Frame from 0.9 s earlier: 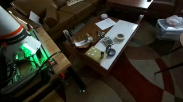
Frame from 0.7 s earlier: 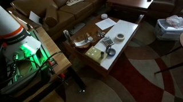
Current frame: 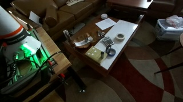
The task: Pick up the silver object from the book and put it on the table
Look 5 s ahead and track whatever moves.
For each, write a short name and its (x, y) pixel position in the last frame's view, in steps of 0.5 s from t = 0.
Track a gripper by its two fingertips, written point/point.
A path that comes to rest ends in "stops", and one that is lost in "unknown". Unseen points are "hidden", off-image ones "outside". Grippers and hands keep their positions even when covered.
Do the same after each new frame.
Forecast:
gripper: outside outside outside (95, 29)/(98, 24) (95, 31)/(98, 26) (99, 33)/(103, 28) (102, 49)/(102, 43) (103, 53)/(103, 47) (101, 52)/(99, 45) (102, 55)/(100, 47) (105, 58)/(104, 51)

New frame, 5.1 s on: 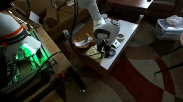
small silver cylinder: (102, 55) (102, 56) (98, 55) (91, 49) (90, 44) (91, 39) (92, 39) (93, 41) (93, 43) stops
gripper: (105, 58)/(104, 51) (103, 57)/(102, 55) (99, 57)/(98, 54) (91, 48)/(90, 46) (90, 47)/(89, 45) (92, 38)/(90, 36) (96, 37)/(94, 36) (94, 43)/(92, 41) (94, 42)/(92, 41) (94, 43)/(92, 42) (93, 43)/(91, 42)

